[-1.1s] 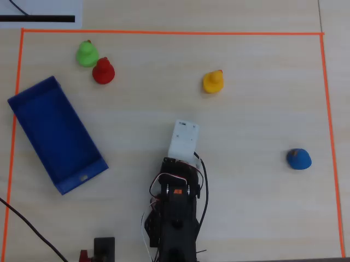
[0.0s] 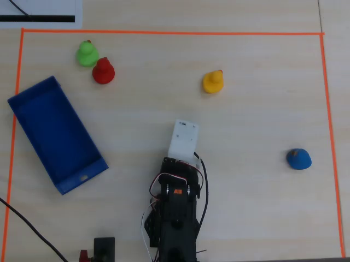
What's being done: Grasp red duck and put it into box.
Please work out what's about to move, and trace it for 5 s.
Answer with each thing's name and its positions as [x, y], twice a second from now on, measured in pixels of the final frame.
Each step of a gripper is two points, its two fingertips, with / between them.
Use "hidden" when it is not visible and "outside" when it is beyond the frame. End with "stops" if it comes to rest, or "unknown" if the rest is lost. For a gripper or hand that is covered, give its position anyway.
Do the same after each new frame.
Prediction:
red rubber duck: [103, 71] [103, 71] [103, 71] [103, 71] [103, 71] [103, 71] [103, 71] [103, 71] [100, 73] [85, 86] [70, 100]
gripper: [177, 165]/[177, 165] [176, 165]/[176, 165] [176, 165]/[176, 165] [185, 121]/[184, 121] [161, 83]/[144, 86] [146, 74]/[127, 78] [117, 64]/[99, 68] [110, 63]/[92, 67] [113, 59]/[96, 62] [114, 57]/[104, 59] [111, 62]/[107, 62]

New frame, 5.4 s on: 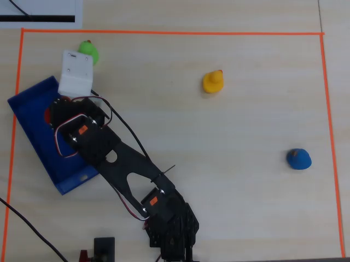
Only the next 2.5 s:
red rubber duck: [57, 111] [61, 123] [65, 134] [66, 138] [63, 128] [60, 119]
gripper: [68, 104]/[63, 102] [70, 133]/[65, 133] [82, 133]/[66, 132] [143, 89]/[143, 89] [164, 137]/[164, 137] [170, 164]/[170, 164]

